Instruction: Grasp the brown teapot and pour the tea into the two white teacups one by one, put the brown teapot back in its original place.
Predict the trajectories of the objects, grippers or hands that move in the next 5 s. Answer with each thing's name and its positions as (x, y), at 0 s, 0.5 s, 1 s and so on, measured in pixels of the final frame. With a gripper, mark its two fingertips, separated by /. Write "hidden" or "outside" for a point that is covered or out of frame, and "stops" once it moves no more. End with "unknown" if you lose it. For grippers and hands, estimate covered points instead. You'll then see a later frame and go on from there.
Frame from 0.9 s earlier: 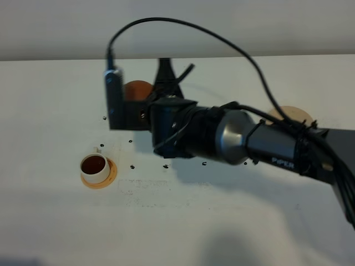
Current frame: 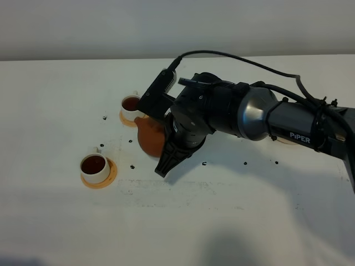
brown teapot: (157, 137) (159, 146) (163, 151) (162, 144) (182, 128) (227, 107) (275, 101) (290, 110) (293, 114) (294, 116) (294, 116)
black robot gripper: (175, 153)/(180, 146) (177, 163)/(182, 156) (180, 167)/(185, 161) (180, 161)/(185, 155) (200, 146)/(205, 140) (243, 127)/(249, 122) (286, 120)/(295, 117) (299, 129)/(308, 126) (301, 133)/(311, 130) (302, 134)/(314, 131) (301, 134)/(316, 130)

